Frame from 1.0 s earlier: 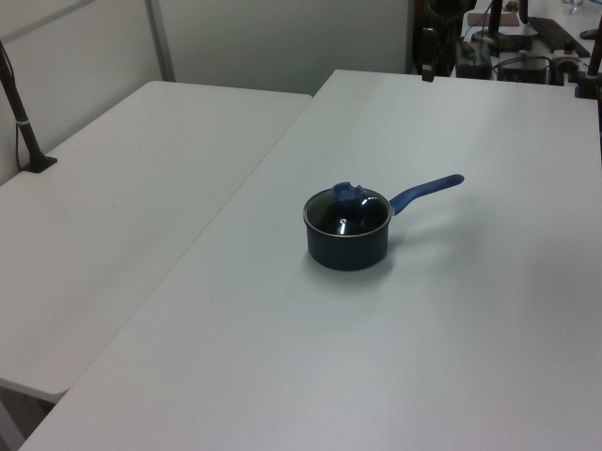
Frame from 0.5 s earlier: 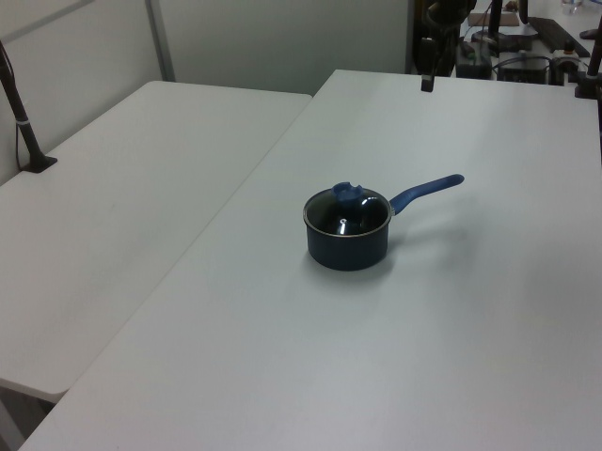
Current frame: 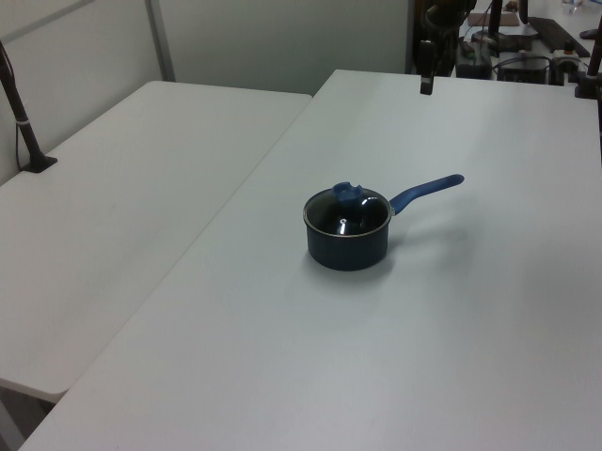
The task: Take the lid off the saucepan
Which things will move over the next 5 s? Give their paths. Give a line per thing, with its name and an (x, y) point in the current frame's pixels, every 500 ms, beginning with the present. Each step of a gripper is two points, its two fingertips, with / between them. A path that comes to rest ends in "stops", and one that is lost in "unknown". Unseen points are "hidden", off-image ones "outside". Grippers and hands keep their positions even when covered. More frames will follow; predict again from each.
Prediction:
glass lid with blue knob: (347, 210) (347, 210) (347, 211) (347, 211) (346, 211) (352, 171) (394, 129) (414, 153) (436, 175) (439, 181) (438, 185)
gripper: (442, 78)/(426, 95) (404, 124)/(387, 144) (359, 168)/(342, 190) (354, 187)/(340, 206) (352, 190)/(341, 205) (359, 148)/(348, 162) (400, 108)/(390, 120) (419, 134)/(412, 147) (440, 158)/(435, 171) (442, 163)/(438, 176) (445, 168)/(440, 183)

